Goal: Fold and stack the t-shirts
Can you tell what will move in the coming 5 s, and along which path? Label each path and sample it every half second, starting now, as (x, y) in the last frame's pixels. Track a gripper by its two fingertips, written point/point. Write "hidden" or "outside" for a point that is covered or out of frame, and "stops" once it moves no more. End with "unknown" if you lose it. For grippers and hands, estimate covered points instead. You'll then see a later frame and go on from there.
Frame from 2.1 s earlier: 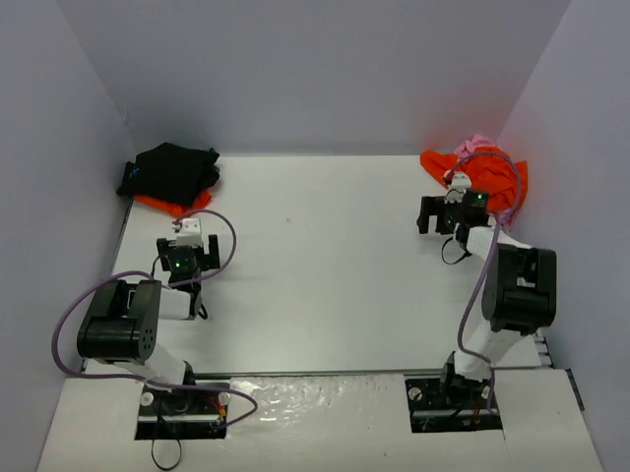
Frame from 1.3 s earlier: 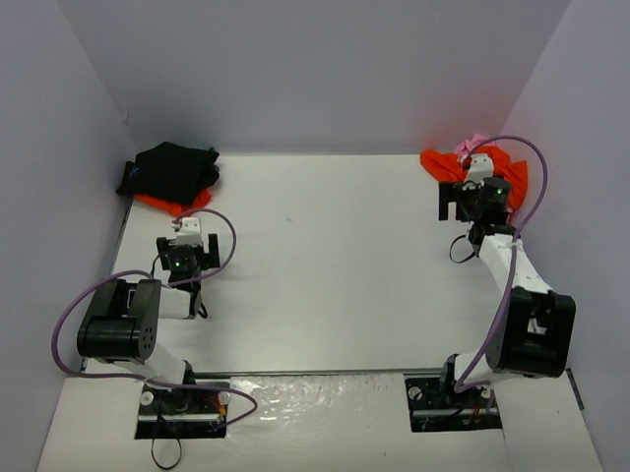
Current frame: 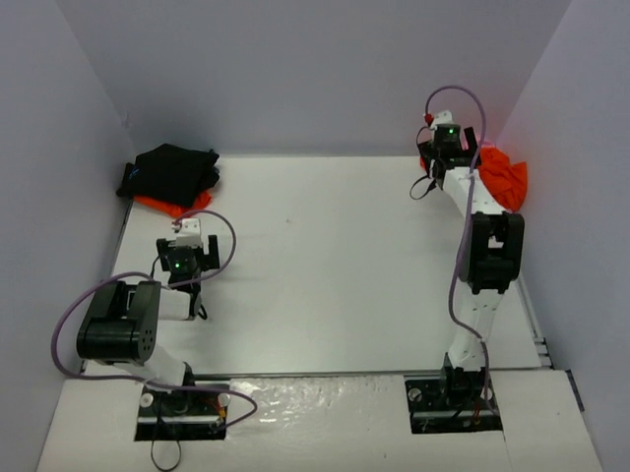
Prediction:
orange t-shirt: (480, 177) (480, 177) (475, 177) (402, 171) (367, 210) (348, 260) (351, 252) (352, 246) stops
left gripper: (161, 239)/(213, 235) (161, 238)/(213, 234) (162, 236)/(214, 233) (162, 236)/(214, 233) (163, 236)/(214, 233) (165, 235)/(216, 234) (174, 232)/(226, 240) stops
right gripper: (423, 147)/(470, 129) (456, 155)/(497, 144) (458, 164)/(466, 162) (393, 146)/(397, 142) (353, 183)/(365, 189) (325, 236)/(347, 255) (336, 227)/(345, 233) (343, 210)/(368, 234) (305, 258)/(337, 273) (303, 250)/(330, 261) (303, 249)/(323, 256)

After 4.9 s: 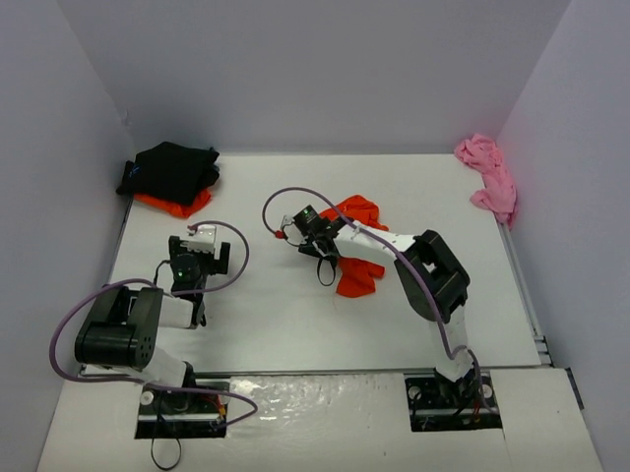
orange t-shirt: (356, 243) (356, 242) (353, 237) (355, 238) (358, 237) (360, 238) (360, 238) (360, 238) (355, 233) (338, 217) (280, 208)
left gripper: (174, 236)/(226, 243) (174, 237)/(225, 243) (178, 218)/(230, 230) (256, 193)/(282, 181) (291, 203)/(316, 195) (302, 199)/(327, 190) (311, 196)/(334, 184) (323, 207)/(342, 192) (313, 203)/(318, 202) (274, 175)/(279, 173) (247, 157)/(252, 155)
right gripper: (300, 250)/(324, 258) (315, 248)/(321, 251) (354, 195)/(360, 193) (372, 200)/(378, 198) (388, 201)/(393, 200) (392, 205)/(397, 204) (391, 207)/(396, 206) (390, 207)/(395, 206) (388, 205)/(392, 205) (381, 202)/(386, 205) (373, 223)/(395, 238)

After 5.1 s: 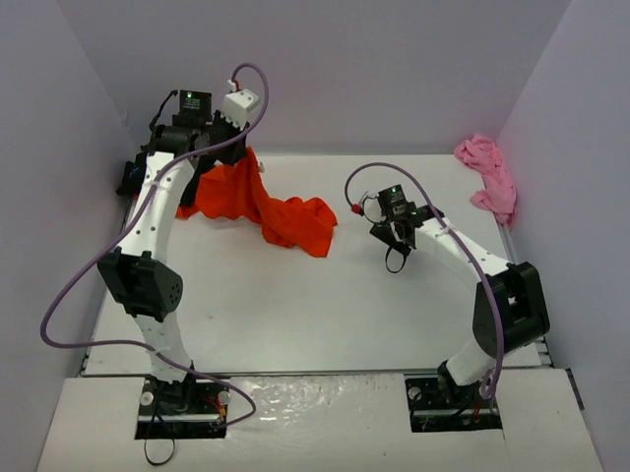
orange t-shirt: (261, 206) (271, 213) (279, 222) (303, 226) (342, 235) (347, 242) (346, 239) stops
left gripper: (241, 153)/(246, 151) (242, 166)/(247, 164) (267, 189)/(272, 188) (316, 200)/(327, 197) (360, 210)/(388, 202) (350, 227)/(376, 218) (317, 208)/(342, 196) (292, 194)/(317, 182) (291, 197)/(315, 186) (285, 204)/(309, 195) (276, 202)/(300, 193)
right gripper: (371, 231)/(400, 250) (339, 199)/(365, 219) (319, 209)/(342, 223) (357, 212)/(378, 225) (422, 197)/(442, 216) (414, 185)/(435, 209) (394, 206)/(418, 228) (382, 222)/(407, 243) (388, 233)/(410, 250) (392, 268)/(402, 274) (366, 272)/(383, 277)

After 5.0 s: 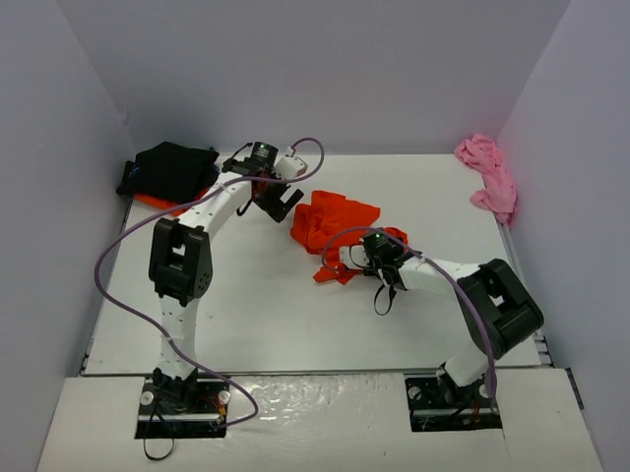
orange t-shirt: (345, 237) (345, 237) (345, 237) (345, 237) (345, 237) (345, 231) (356, 205) (389, 211) (392, 211) (395, 209) (384, 203)
left gripper: (276, 202)/(300, 193) (275, 201)/(300, 192) (273, 201)/(298, 191) (272, 201)/(297, 192) (272, 200)/(297, 192) (272, 199)/(298, 190) (280, 196)/(306, 186) (323, 200)/(346, 190) (343, 211)/(361, 196) (351, 220)/(357, 216) (329, 204)/(334, 201)
right gripper: (366, 272)/(383, 277) (360, 277)/(380, 280) (345, 274)/(368, 277) (339, 281)/(364, 284) (338, 284)/(359, 287) (345, 257)/(351, 259) (378, 162)/(383, 163) (387, 156)/(393, 156) (399, 155)/(404, 155) (412, 152)/(418, 152) (416, 150)/(422, 150)

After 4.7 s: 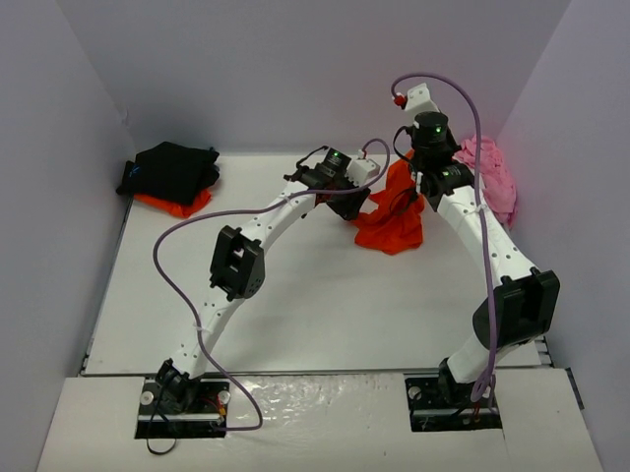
orange t-shirt: (396, 208) (378, 201) (360, 193) (340, 183) (334, 211) (331, 229) (332, 226) (330, 224) (327, 227) (323, 230) (323, 230)
left gripper: (350, 218)/(355, 215) (319, 197)/(323, 194) (287, 175)/(292, 172) (254, 148)/(258, 146) (215, 160)/(219, 157) (198, 166)/(202, 161) (223, 154)/(228, 150) (234, 164)/(240, 161) (230, 188)/(237, 185) (226, 211)/(234, 209) (228, 238)/(236, 237)
right gripper: (413, 151)/(419, 151) (418, 149)/(423, 150) (422, 146)/(427, 148) (427, 144)/(432, 147) (462, 157)/(464, 163) (478, 160)/(480, 168) (434, 146)/(438, 152) (399, 158)/(408, 166) (381, 186)/(396, 198) (364, 214)/(384, 230) (357, 238)/(382, 255)

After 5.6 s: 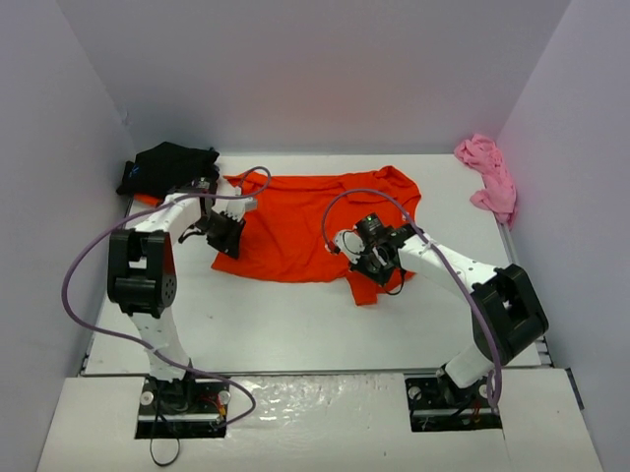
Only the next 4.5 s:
left gripper: (231, 257)/(238, 256) (232, 262)/(237, 262) (231, 262)/(236, 262) (224, 276)/(229, 276) (215, 282)/(220, 282) (213, 268)/(218, 269) (216, 260)/(222, 261) stops
right gripper: (351, 267)/(379, 283) (354, 271)/(382, 286) (365, 255)/(391, 273) (382, 268)/(409, 284) (388, 258)/(416, 276) (369, 264)/(400, 282) (359, 281)/(392, 298) (359, 293)/(389, 306) (360, 285)/(376, 292) (367, 265)/(374, 269)

